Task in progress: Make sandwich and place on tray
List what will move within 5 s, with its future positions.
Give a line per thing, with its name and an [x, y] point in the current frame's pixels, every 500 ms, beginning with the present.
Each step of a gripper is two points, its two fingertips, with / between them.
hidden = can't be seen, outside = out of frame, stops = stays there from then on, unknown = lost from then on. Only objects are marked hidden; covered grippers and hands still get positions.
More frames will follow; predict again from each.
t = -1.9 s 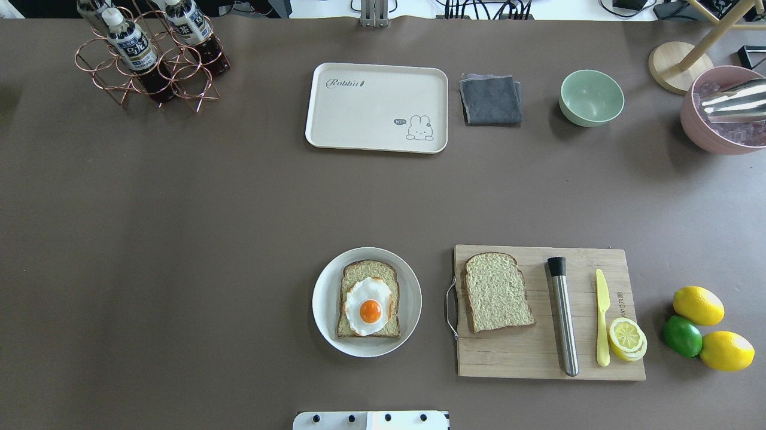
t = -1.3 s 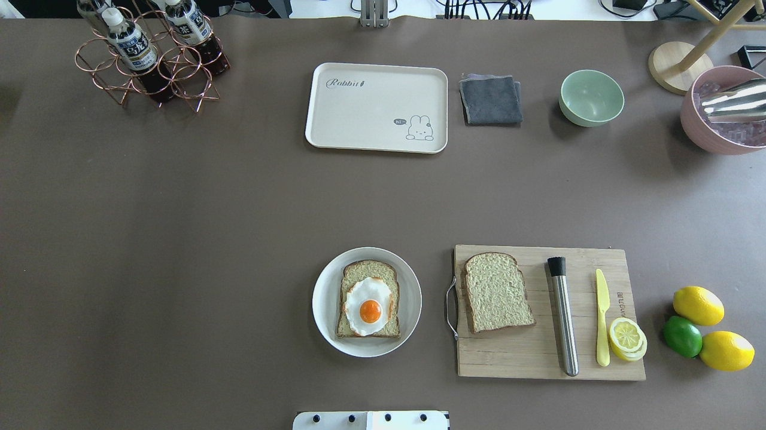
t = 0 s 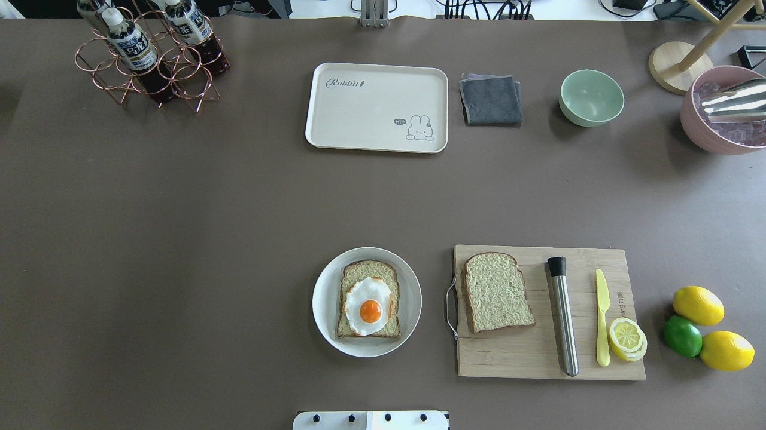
robot's left gripper: outside outside outside outside outside outside/[9, 144] [23, 153]/[62, 157] [84, 164]/[123, 167] [122, 172]/[161, 175] stops
robot's right gripper: outside outside outside outside outside outside [724, 194]/outside [616, 212]/[657, 218] [543, 237]/[583, 242] [511, 259]/[549, 262] [503, 272]/[536, 273]

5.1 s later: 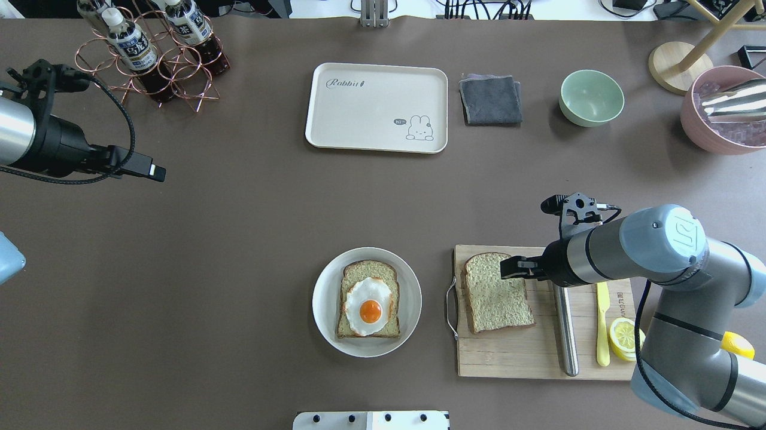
plain bread slice: [497, 293] [495, 293] [487, 291] [484, 282] [481, 272] [442, 268] [382, 287] [366, 298] stops
robot's right gripper: [502, 274]/[535, 275] [498, 276]/[528, 278] [503, 276]/[505, 276] [499, 269]/[500, 269] [503, 252]/[504, 252] [473, 246]/[474, 247] [408, 267]/[410, 268] [384, 283]/[385, 283] [388, 283]/[389, 283] stops

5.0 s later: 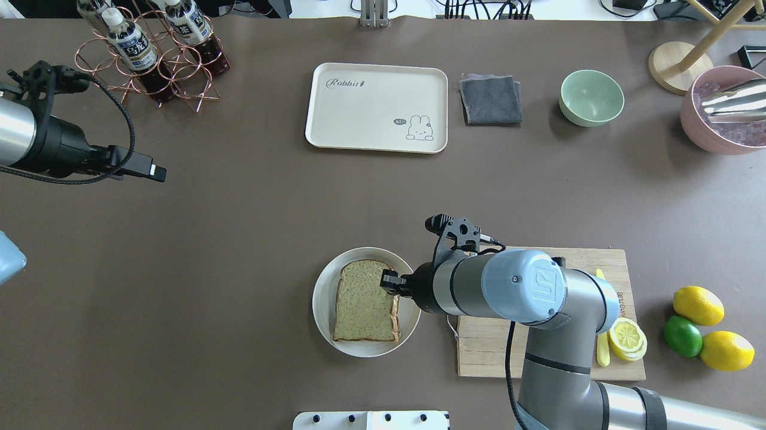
robot's left gripper: [126, 174]/[164, 176] [126, 174]/[164, 176] [126, 173]/[165, 176] [127, 174]/[165, 176] [127, 174]/[165, 176] [137, 179]/[175, 182] [156, 191]/[194, 195] [170, 197]/[207, 202] [206, 218]/[243, 226] [259, 261]/[298, 269] [281, 298]/[320, 303]
robot's right gripper: [390, 288]/[391, 288] [393, 287]/[395, 288] [394, 288]/[396, 289] [383, 282]/[405, 287] [412, 234]/[455, 247] [503, 193]/[549, 201] [651, 189]/[700, 186] outside outside outside outside

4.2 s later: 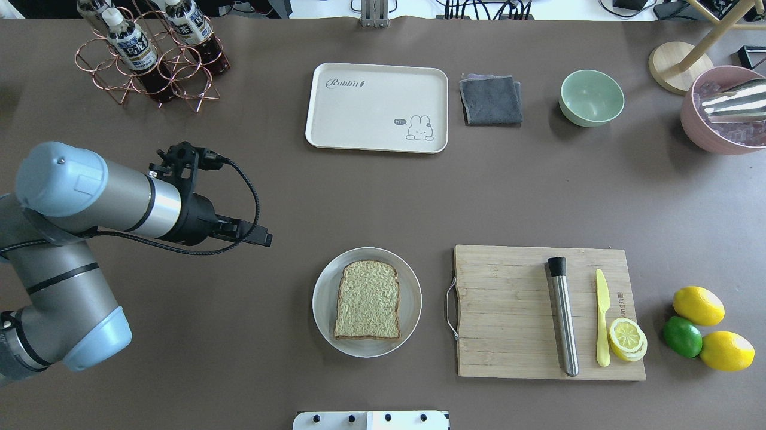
robot's left gripper: [227, 231]/[265, 238] [266, 274]/[305, 283] [286, 302]/[325, 306] [287, 304]/[326, 302] [289, 305]/[327, 299] [293, 311]/[329, 306] [309, 314]/[328, 311] stops

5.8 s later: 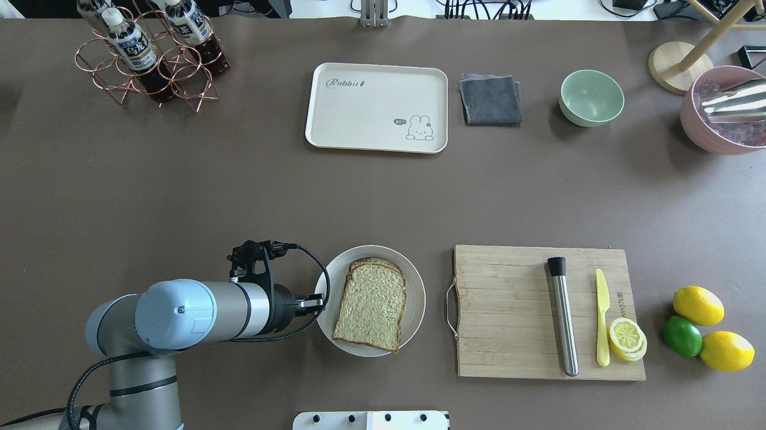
plain bread slice: [371, 307] [370, 265] [377, 207] [395, 141] [392, 101] [377, 98] [379, 101] [383, 103] stops
round white plate: [370, 301] [369, 261] [375, 203] [392, 138] [389, 100] [374, 98] [376, 101] [379, 104] stops
brown-crusted bread slice: [372, 299] [371, 260] [378, 203] [394, 140] [390, 102] [376, 99] [378, 102] [382, 105] stops
robot's left gripper: [317, 304]/[319, 304] [313, 270]/[314, 270] [323, 207]/[324, 207] [346, 143]/[347, 143] [340, 101]/[341, 101] [328, 103]/[330, 102] [338, 112]/[340, 112] [312, 101]/[342, 94] [255, 123]/[296, 111] [128, 155]/[172, 156] outside

